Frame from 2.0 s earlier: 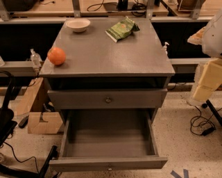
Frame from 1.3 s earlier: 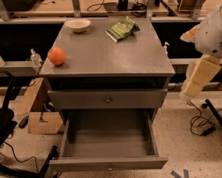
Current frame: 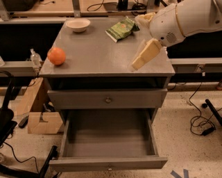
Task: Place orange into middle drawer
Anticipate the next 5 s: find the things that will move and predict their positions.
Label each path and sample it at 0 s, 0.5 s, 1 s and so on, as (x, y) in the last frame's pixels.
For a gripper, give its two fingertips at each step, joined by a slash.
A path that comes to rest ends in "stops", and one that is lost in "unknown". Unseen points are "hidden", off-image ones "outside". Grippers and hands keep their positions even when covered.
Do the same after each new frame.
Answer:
robot gripper: (132, 69)/(136, 18) (105, 67)/(115, 27) (84, 66)/(97, 33) (78, 67)/(92, 36) (70, 68)/(83, 38) (63, 69)/(73, 39) (56, 68)/(65, 39) (51, 64)/(57, 44) (49, 61)/(53, 47) (48, 60)/(53, 47) (47, 60)/(52, 47)

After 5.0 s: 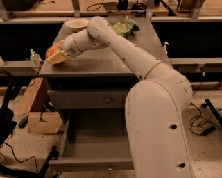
orange: (55, 55) (55, 55) (55, 56) (58, 52) (61, 44) (75, 62) (93, 85) (98, 97) (98, 104) (98, 110) (89, 118)
robot gripper: (47, 60)/(52, 47) (47, 61)/(52, 47) (47, 61)/(52, 47) (50, 60)/(56, 43) (52, 54)/(60, 33) (64, 71)/(74, 51) (82, 93)/(91, 74) (88, 104)/(96, 86) (89, 111)/(95, 93) (90, 117)/(95, 100) (83, 126)/(86, 109)

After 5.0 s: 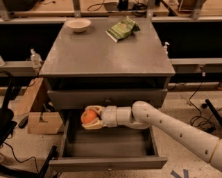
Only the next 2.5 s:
orange: (89, 118) (86, 128) (88, 137) (91, 142) stops
robot gripper: (83, 126)/(86, 109) (80, 136)/(82, 120) (82, 144)/(84, 129) (84, 149)/(88, 135) stops

